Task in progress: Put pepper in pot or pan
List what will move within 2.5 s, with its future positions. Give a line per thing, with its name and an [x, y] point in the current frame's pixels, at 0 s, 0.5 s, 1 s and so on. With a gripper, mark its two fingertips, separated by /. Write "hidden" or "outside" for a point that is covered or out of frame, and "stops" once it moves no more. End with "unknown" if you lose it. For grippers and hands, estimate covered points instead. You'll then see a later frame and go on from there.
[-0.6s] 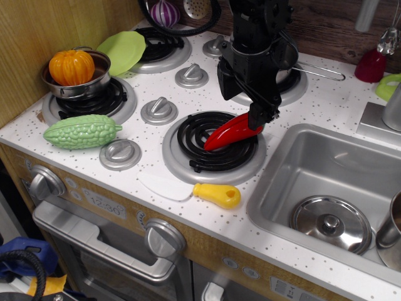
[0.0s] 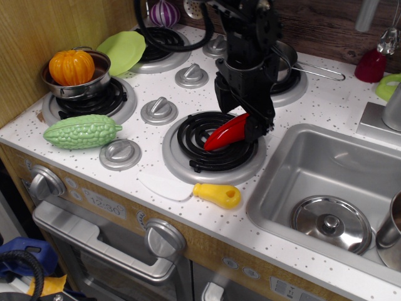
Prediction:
red chili pepper: [236, 130] [236, 131] [237, 132] [235, 95] [238, 55] [241, 35]
black robot gripper: [225, 112]/[251, 140] [225, 125]/[246, 148] [231, 129]/[246, 147] [227, 92]/[242, 113] [231, 53]/[244, 73] [234, 34]/[246, 53]

